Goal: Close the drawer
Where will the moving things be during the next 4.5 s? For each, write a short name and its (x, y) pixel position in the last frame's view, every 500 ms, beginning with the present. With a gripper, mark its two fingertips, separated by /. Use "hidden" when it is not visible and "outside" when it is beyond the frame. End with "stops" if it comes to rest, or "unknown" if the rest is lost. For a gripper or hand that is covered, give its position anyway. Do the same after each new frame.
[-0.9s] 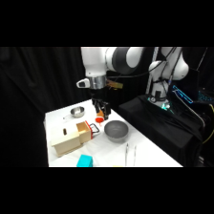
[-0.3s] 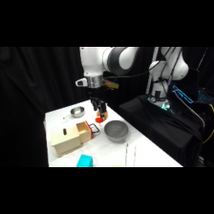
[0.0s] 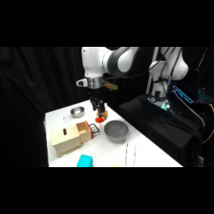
wooden drawer with red front and black handle: (85, 132) (85, 132) (85, 132) (85, 132) (84, 132) (82, 133) (80, 134) (75, 136) (73, 137) (73, 137)
black robot gripper: (94, 110)/(101, 117) (96, 115)/(102, 122) (95, 119)/(100, 127) (94, 125)/(98, 132) (92, 128)/(96, 134) (90, 131)/(93, 136) (88, 134)/(90, 138) (84, 138)/(85, 141) (84, 136)/(85, 139) (87, 131)/(88, 134)

